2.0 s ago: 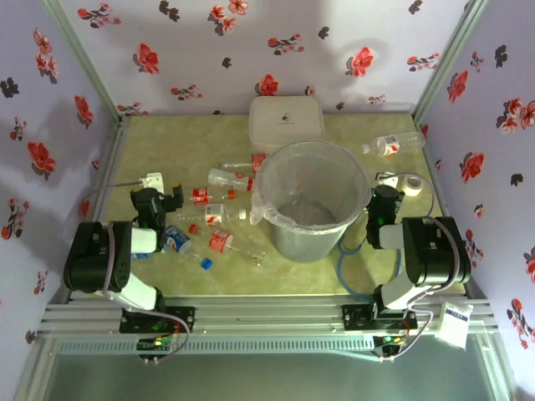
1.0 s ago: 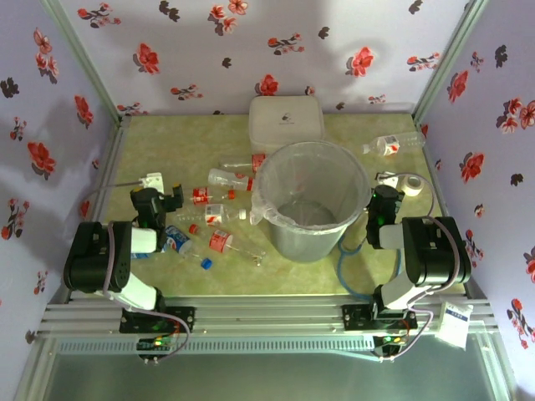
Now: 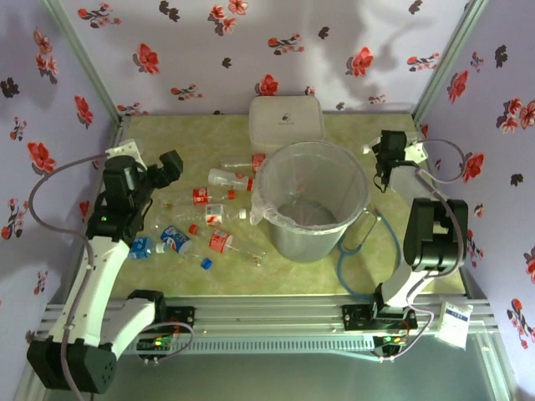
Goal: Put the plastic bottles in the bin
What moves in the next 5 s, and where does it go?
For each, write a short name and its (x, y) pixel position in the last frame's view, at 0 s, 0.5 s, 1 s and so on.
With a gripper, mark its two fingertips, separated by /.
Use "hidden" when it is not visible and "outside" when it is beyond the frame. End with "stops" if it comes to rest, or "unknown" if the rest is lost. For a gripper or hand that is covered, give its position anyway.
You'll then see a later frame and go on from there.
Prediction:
robot's left gripper: (144, 165)/(173, 154) (148, 169)/(176, 158) (149, 172)/(176, 160) (151, 173)/(178, 161) (156, 171)/(182, 160) stops
robot's right gripper: (387, 150)/(401, 175) (382, 144)/(392, 167) (382, 150)/(388, 165) (390, 154)/(394, 163) (385, 137)/(396, 159) (379, 138)/(390, 160) (384, 150)/(390, 163) (391, 145)/(396, 154) (389, 136)/(405, 157) (384, 152)/(397, 168) (380, 158)/(387, 166)

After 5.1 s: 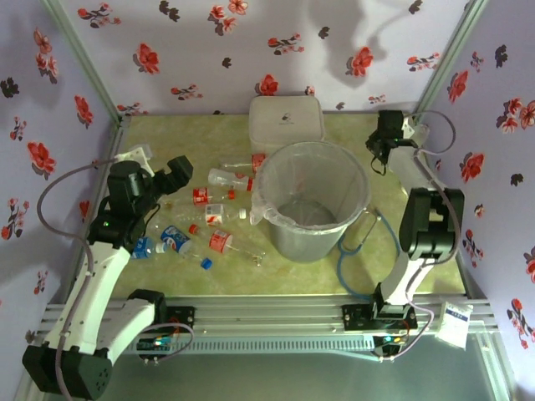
clear bottle with red-and-white label: (405, 145) (405, 145) (405, 145) (405, 144) (406, 143) (406, 129) (394, 85) (337, 117) (309, 161) (311, 192) (304, 210)
robot's left gripper: (160, 171)/(186, 160) (161, 169)/(186, 157) (161, 169)/(185, 158) (161, 169)/(185, 158) (161, 169)/(186, 158) (161, 169)/(186, 158) (181, 169)/(204, 161) (228, 178)/(249, 176) (237, 180)/(260, 179) (235, 174)/(260, 174) (209, 177)/(237, 176)
robot's right gripper: (378, 143)/(384, 150) (376, 147)/(391, 161) (383, 149)/(399, 163) (384, 155)/(396, 166) (386, 158)/(393, 164) (387, 151)/(394, 157) (381, 116)/(391, 121) (320, 165)/(331, 165) (314, 209)/(325, 207) (317, 199)/(346, 195) (301, 191)/(320, 187)

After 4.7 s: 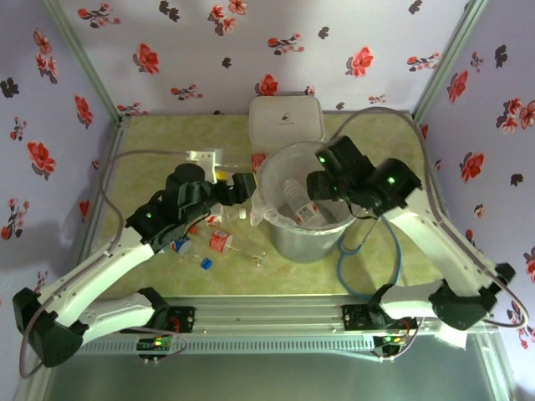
Pepsi bottle with blue cap: (180, 242) (180, 242) (180, 242) (180, 242) (180, 242) (180, 241) (179, 223) (185, 200) (253, 180) (307, 164) (306, 200)
robot's left gripper: (227, 174)/(253, 175) (204, 181)/(231, 179) (198, 188)/(225, 183) (179, 217)/(208, 209) (165, 253)/(192, 240) (177, 252)/(195, 240) (182, 245)/(195, 237) (190, 194)/(201, 186) (268, 155)/(276, 152) (300, 181)/(311, 178) (280, 175)/(299, 175)
robot's right gripper: (315, 184)/(342, 182) (303, 208)/(319, 205) (305, 217)/(313, 217) (305, 192)/(323, 192) (305, 176)/(328, 174) (312, 168)/(334, 168) (314, 168)/(335, 168) (319, 165)/(341, 166) (326, 158)/(348, 162) (324, 151)/(343, 157) (321, 160)/(339, 166)

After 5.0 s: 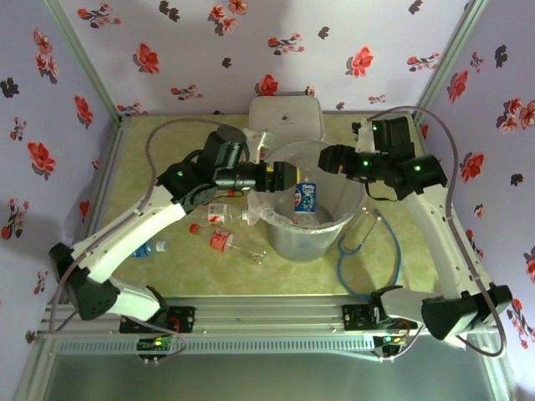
clear bottle with red-and-white label: (301, 217) (301, 217) (301, 217) (294, 222) (290, 224) stops
Pepsi bottle with blue cap: (306, 200) (305, 201) (303, 204) (294, 209) (288, 209) (288, 207) (285, 208) (275, 214) (269, 217) stops
blue-label bottle with white cap: (128, 248) (128, 248) (128, 248) (128, 248) (128, 248) (128, 248) (128, 248) (128, 248) (128, 248) (128, 247) (125, 236)
gray bin with plastic liner: (307, 200) (307, 200) (307, 200) (299, 205) (292, 207) stops
robot's left gripper: (279, 175)/(299, 175) (198, 195)/(216, 188) (183, 215)/(201, 205) (183, 215)/(202, 205) (184, 214)/(202, 205) (191, 207)/(209, 198) (196, 200)/(213, 191) (181, 213)/(201, 202) (139, 252)/(161, 225) (137, 261)/(148, 234) (139, 245)/(146, 230)
robot's right gripper: (321, 160)/(339, 166) (306, 180)/(326, 182) (298, 185)/(311, 187) (285, 197)/(296, 198) (281, 196)/(290, 197) (288, 187)/(296, 187) (282, 202)/(288, 194) (279, 198)/(299, 172) (295, 158)/(325, 145) (314, 158)/(345, 149) (314, 159)/(342, 151)

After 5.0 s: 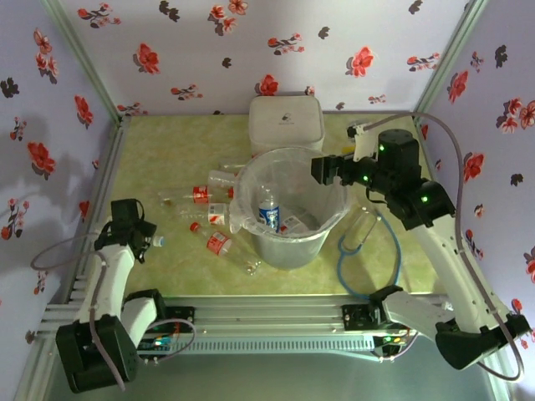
blue-label bottle with white cap: (125, 236) (151, 161) (225, 162) (234, 156) (241, 156) (240, 125) (286, 125) (300, 177) (293, 209) (287, 220) (284, 226)
robot's left gripper: (139, 245)/(146, 230) (161, 185)/(172, 177) (222, 181)/(234, 188) (228, 175)/(239, 183) (233, 174)/(242, 182) (194, 172)/(224, 186) (174, 218)/(202, 204) (193, 247)/(213, 225) (203, 254)/(221, 231) (205, 253)/(222, 232) (205, 248)/(213, 237)
robot's right gripper: (314, 159)/(342, 151) (299, 140)/(323, 138) (249, 131)/(268, 126) (237, 132)/(255, 129) (237, 131)/(249, 129) (238, 96)/(247, 92) (299, 99)/(313, 93) (291, 169)/(304, 165) (288, 184)/(303, 183) (288, 174)/(311, 171) (297, 161)/(320, 157)

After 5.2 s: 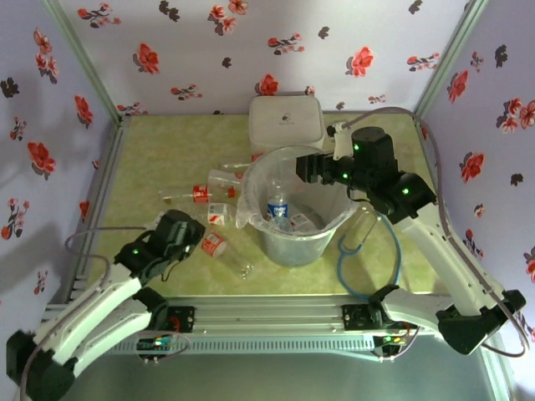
cola bottle with red cap: (222, 251) (222, 251) (223, 251) (219, 243) (220, 215) (228, 180) (236, 155) (245, 135) (267, 140) (300, 167) (301, 183)
robot's left gripper: (194, 237)/(200, 228) (185, 246)/(200, 225) (199, 248)/(214, 231) (199, 239)/(207, 230) (203, 181)/(215, 180) (222, 154)/(234, 162) (225, 147)/(236, 155) (190, 140)/(223, 151) (167, 188)/(196, 179) (179, 210)/(202, 197) (181, 220)/(202, 206)
robot's right gripper: (298, 160)/(321, 156) (300, 154)/(324, 147) (304, 156)/(329, 150) (304, 156)/(329, 150) (279, 146)/(299, 139) (237, 133)/(252, 127) (228, 134)/(236, 131) (235, 111)/(241, 109) (327, 83)/(336, 80) (298, 138)/(305, 135) (293, 171)/(300, 168)

